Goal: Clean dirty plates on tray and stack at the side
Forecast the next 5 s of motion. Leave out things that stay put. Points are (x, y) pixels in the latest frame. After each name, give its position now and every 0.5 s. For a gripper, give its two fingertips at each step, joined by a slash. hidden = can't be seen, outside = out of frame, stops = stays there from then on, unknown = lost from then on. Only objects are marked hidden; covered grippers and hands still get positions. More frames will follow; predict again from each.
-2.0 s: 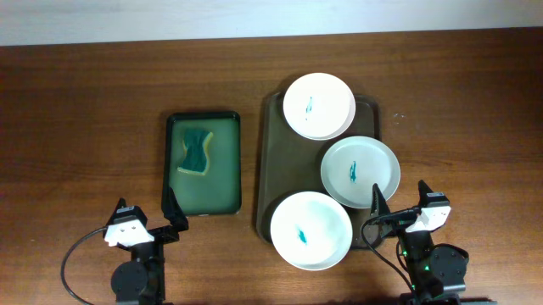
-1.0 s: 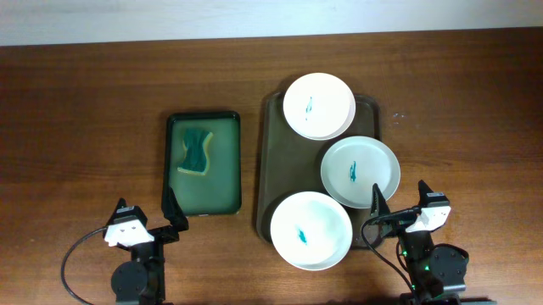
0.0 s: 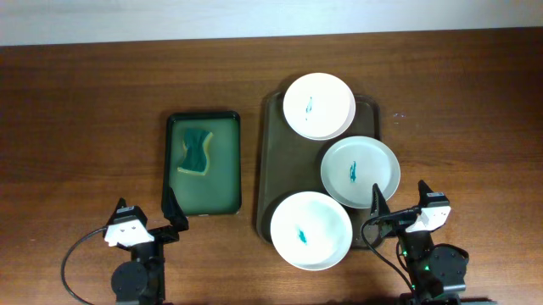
green and yellow sponge: (195, 152) (195, 152) (195, 152) (195, 152) (195, 152) (194, 151) (251, 148) (347, 156) hidden (382, 154) (343, 147)
pale blue plate: (360, 172) (360, 172) (360, 172) (360, 172) (360, 172) (360, 172) (360, 172) (361, 168) (359, 160) (365, 160) (350, 169)
robot's left gripper: (125, 200)/(168, 189) (125, 200)/(168, 189) (125, 200)/(168, 189) (135, 186)/(180, 185) (132, 143)/(179, 135) (200, 151)/(200, 151) (203, 133)/(203, 133) (348, 162)/(348, 162) (335, 153)/(335, 153) (386, 152)/(386, 152) (341, 149)/(341, 149)
robot's right gripper: (377, 186)/(419, 183) (377, 186)/(419, 183) (377, 186)/(419, 183) (360, 193)/(399, 179) (360, 149)/(401, 143) (354, 167)/(390, 165) (378, 163)/(409, 171) (396, 172)/(399, 174) (390, 175)/(390, 175) (396, 176)/(396, 176) (387, 176)/(387, 176)

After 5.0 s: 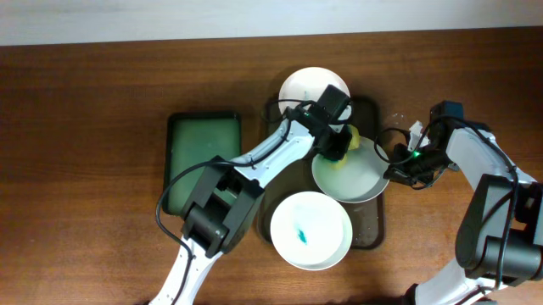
green and yellow sponge: (343, 147) (289, 140) (220, 140) (200, 165) (205, 170) stops
pale blue plate: (350, 169) (356, 160) (357, 167) (340, 198) (328, 196) (323, 191) (331, 182) (367, 158) (412, 165) (439, 169) (439, 169)
cream white plate: (311, 230) (306, 237) (303, 241) (303, 241) (303, 241) (303, 241) (303, 241) (303, 241) (303, 241) (305, 229) (311, 202)
robot's left gripper: (341, 149)/(341, 149) (332, 180)/(332, 180) (213, 136)/(213, 136) (193, 146)/(198, 145) (189, 149)/(196, 147) (187, 149)/(198, 147) (186, 149)/(198, 147) (186, 148)/(199, 146) (185, 147)/(201, 144) (184, 147)/(202, 144) (187, 148)/(205, 145)
robot's right gripper: (387, 176)/(387, 176) (385, 179)/(386, 179) (397, 173)/(398, 173) (383, 204)/(383, 204) (371, 202)/(371, 201) (358, 191)/(358, 191) (358, 190)/(359, 190) (426, 153)/(426, 154) (450, 157)/(467, 175) (335, 236)/(347, 234) (346, 196)/(347, 196)

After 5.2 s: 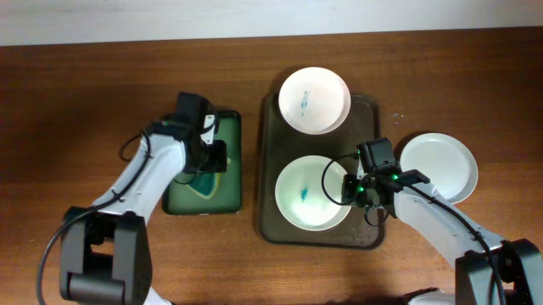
green and yellow sponge: (208, 173) (207, 170) (207, 163) (212, 158) (254, 165) (296, 173) (272, 156) (201, 144) (199, 164) stops
cream white plate: (314, 192) (315, 192) (315, 192) (315, 192) (315, 191) (315, 189) (313, 189) (312, 186) (316, 151) (334, 96) (335, 83)
robot's left gripper: (206, 164)/(225, 162) (197, 163)/(214, 163) (204, 146)/(204, 146) (209, 149)/(209, 149) (319, 187)/(319, 187) (295, 172)/(295, 172) (322, 186)/(322, 186) (199, 142)/(199, 142) (178, 145)/(219, 139) stops
robot's right gripper: (351, 193)/(352, 193) (352, 193)/(352, 193) (352, 193)/(352, 193) (352, 193)/(352, 193) (353, 195)/(354, 195) (349, 193)/(349, 193) (352, 194)/(352, 195) (349, 193)/(349, 193) (353, 146)/(353, 146) (369, 98)/(370, 98) (349, 64)/(349, 64)

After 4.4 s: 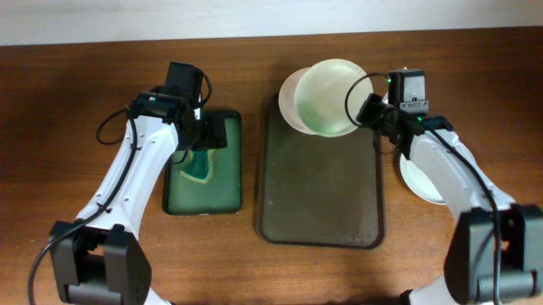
cream white plate: (333, 97) (335, 85) (336, 72) (337, 59) (336, 71) (392, 130) (446, 155) stops
pinkish white plate: (315, 101) (315, 101) (315, 101) (315, 101) (315, 101) (315, 101) (315, 101) (315, 101) (317, 123) (320, 150) (322, 167)
robot's left gripper: (178, 145)/(220, 139) (180, 145)/(221, 140) (180, 145)/(221, 140) (180, 145)/(221, 140) (180, 145)/(221, 140) (180, 145)/(221, 140) (180, 145)/(221, 140) (180, 145)/(221, 140) (180, 145)/(221, 140) (188, 156)/(217, 152) (198, 160)/(198, 160)
robot's right gripper: (369, 110)/(369, 111) (353, 66)/(353, 66) (336, 54)/(336, 54) (355, 58)/(355, 58) (342, 61)/(343, 61) (457, 136)/(458, 136) (437, 124)/(453, 136) (345, 111)/(355, 112) (359, 155)/(359, 155) (359, 163)/(368, 163) (359, 170)/(370, 171)

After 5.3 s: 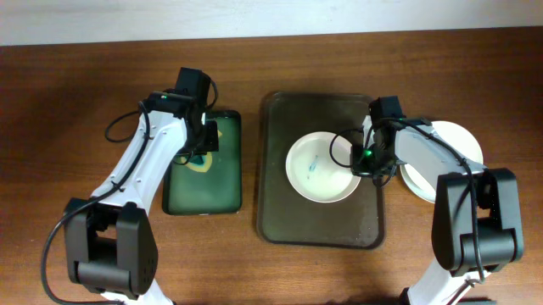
green and yellow sponge: (202, 152) (316, 165) (323, 170) (331, 175) (269, 152) (224, 153) (204, 165) stops
pinkish white plate: (323, 167) (322, 168) (323, 167) (323, 167) (317, 168) (327, 164) (337, 158) (334, 155) (331, 152) (340, 144) (402, 157)
robot's left gripper: (201, 149)/(201, 149) (317, 155)/(317, 155) (295, 158)/(295, 158) (335, 175)/(335, 175) (292, 153)/(292, 153) (199, 163)/(211, 161) (166, 153)/(211, 143) stops
robot's right gripper: (358, 171)/(360, 172) (357, 172)/(358, 172) (353, 173)/(353, 173) (358, 173)/(358, 173) (353, 174)/(353, 174) (353, 174)/(353, 174) (377, 150)/(377, 150) (356, 154)/(356, 154) (358, 152)/(359, 152) (358, 152)/(359, 152) (479, 169)/(479, 169)

